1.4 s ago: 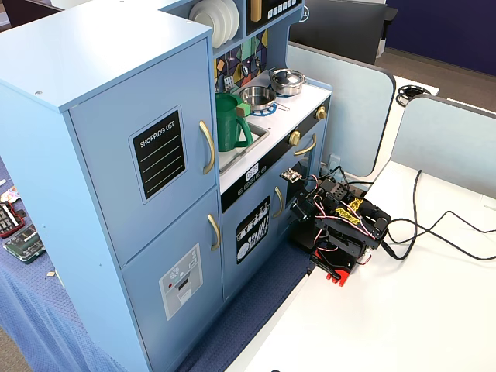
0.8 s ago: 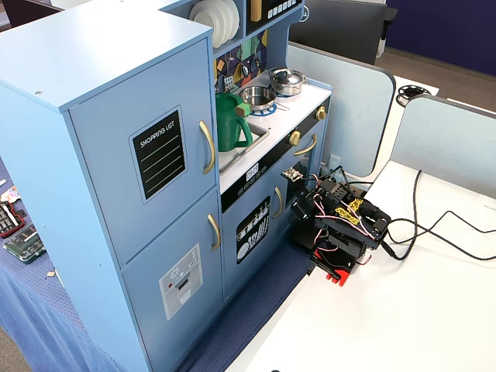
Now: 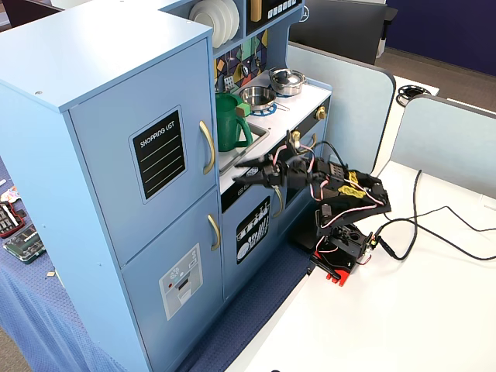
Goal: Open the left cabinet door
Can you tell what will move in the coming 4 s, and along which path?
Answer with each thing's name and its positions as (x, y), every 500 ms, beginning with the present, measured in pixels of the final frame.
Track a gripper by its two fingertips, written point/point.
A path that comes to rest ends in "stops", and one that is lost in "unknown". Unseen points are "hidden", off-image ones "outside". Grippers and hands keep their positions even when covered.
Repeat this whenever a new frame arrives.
blue cabinet door with shopping list: (157, 153) (160, 156) (168, 162) (174, 168) (174, 170) (178, 181) (181, 190) stops
gripper: (233, 165)/(232, 171) (211, 149)/(210, 156) (220, 171)/(222, 179) (250, 176)/(252, 181) (238, 158)/(238, 158) (235, 189)/(235, 190) (235, 190)/(235, 190) (281, 208)/(281, 208) (297, 222)/(297, 222)

